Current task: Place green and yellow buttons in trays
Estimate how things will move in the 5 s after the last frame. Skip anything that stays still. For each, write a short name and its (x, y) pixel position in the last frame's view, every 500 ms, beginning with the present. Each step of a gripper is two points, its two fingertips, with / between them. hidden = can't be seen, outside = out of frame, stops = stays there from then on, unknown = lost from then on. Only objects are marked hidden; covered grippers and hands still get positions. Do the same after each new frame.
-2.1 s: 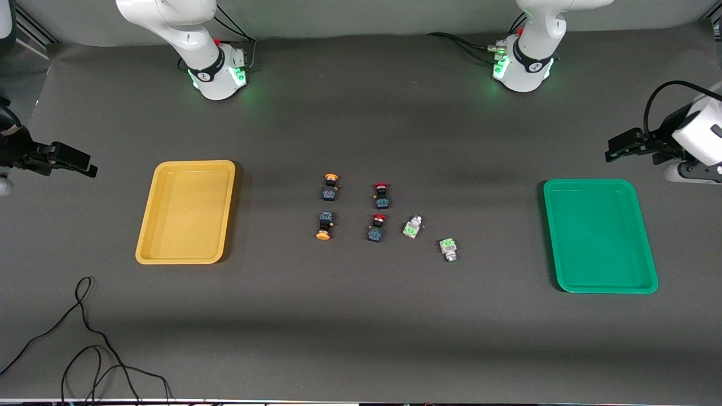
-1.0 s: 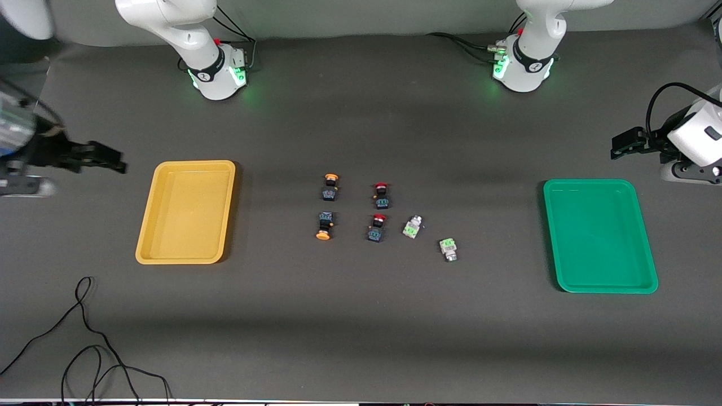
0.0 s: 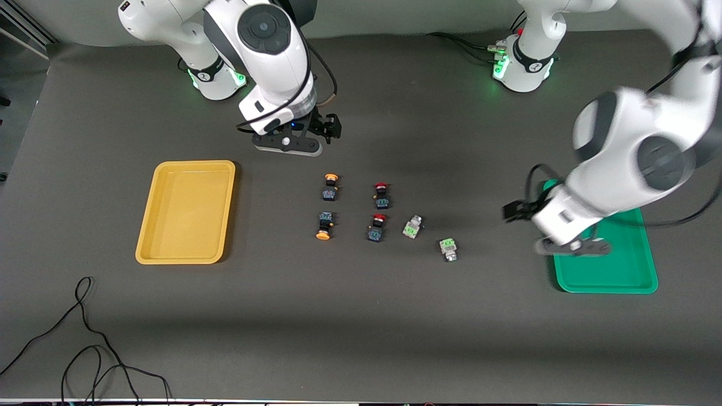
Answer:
yellow push button: (329, 187) (329, 187) (329, 187) (331, 187) (332, 187) (294, 182) (237, 182) (152, 199) (158, 215) (165, 218) (167, 219)
green and white button: (448, 249) (448, 249) hidden hidden hidden hidden (599, 227) (604, 231) (614, 229) stops
robot's left gripper: (509, 220)/(547, 221) (451, 256)/(482, 256) (437, 255)/(465, 252) (435, 252)/(455, 248) (450, 247)/(463, 245) (527, 223)/(544, 220) (609, 224)/(626, 222) (601, 234)/(616, 234) (605, 227)/(619, 228) (598, 227)/(625, 228) (586, 218)/(621, 220)
robot's right gripper: (290, 136)/(327, 141) (298, 167)/(329, 172) (307, 188)/(335, 193) (310, 194)/(336, 198) (320, 197)/(331, 199) (317, 182)/(330, 185) (203, 205)/(218, 205) (117, 215)/(132, 214) (153, 224)/(165, 223) (143, 231)/(172, 229) (130, 232)/(166, 230)

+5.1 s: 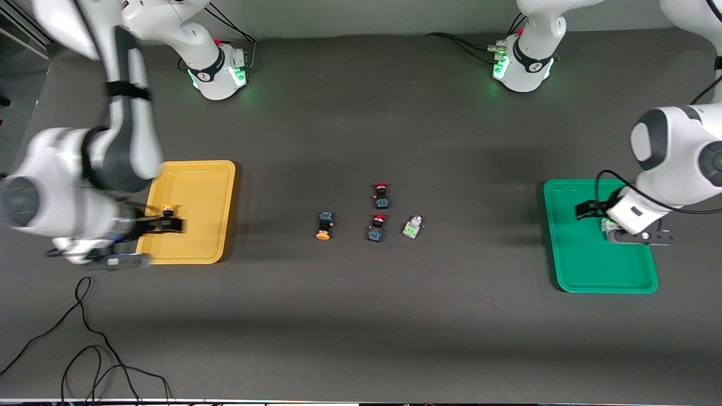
yellow push button: (325, 226) (325, 226) (325, 226) (326, 226) (310, 218) (275, 206) (206, 212) (191, 220) stops
green and white button: (413, 227) (413, 227) (413, 227) hidden hidden hidden hidden hidden hidden (601, 207) (590, 221)
robot's left gripper: (578, 218)/(614, 218) (496, 221)/(531, 216) (422, 218)/(454, 215) (413, 225)/(444, 230) (395, 222)/(425, 229) (392, 224)/(420, 231) (403, 229)/(415, 232) (426, 226)/(440, 226) (521, 205)/(538, 201) (606, 213)/(622, 209) (571, 229)/(585, 226)
robot's right gripper: (146, 231)/(182, 229) (283, 211)/(316, 215) (309, 223)/(338, 231) (314, 230)/(339, 239) (319, 234)/(330, 237) (273, 217)/(287, 219) (170, 224)/(185, 221) (183, 228)/(195, 226) (186, 231)/(201, 228) (173, 237)/(202, 232) (140, 225)/(176, 218)

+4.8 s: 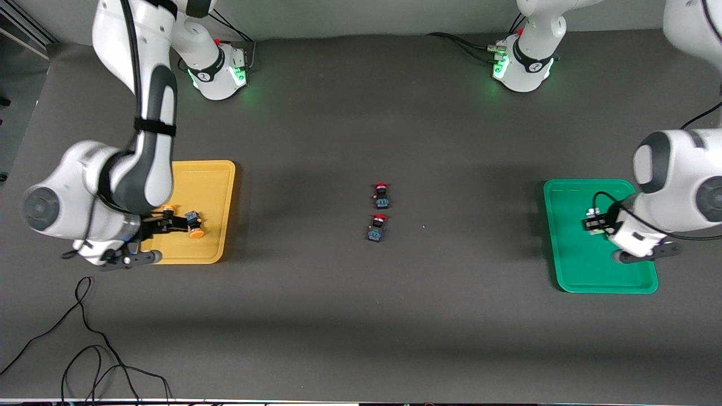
green and white button: (594, 220) (586, 222) (577, 223) (570, 224) stops
robot's left gripper: (586, 225)/(600, 222) (562, 228)/(574, 225) (561, 229)/(573, 226) (563, 228)/(577, 225) (563, 224)/(592, 217) (608, 188)/(647, 179) (655, 152)/(704, 143) (642, 145)/(692, 138) (639, 146)/(688, 139) (630, 144)/(681, 137) (624, 139)/(674, 133)
robot's right gripper: (152, 234)/(185, 229) (132, 210)/(172, 202) (110, 199)/(154, 192) (85, 191)/(128, 188) (55, 171)/(97, 167) (42, 159)/(85, 157) stops

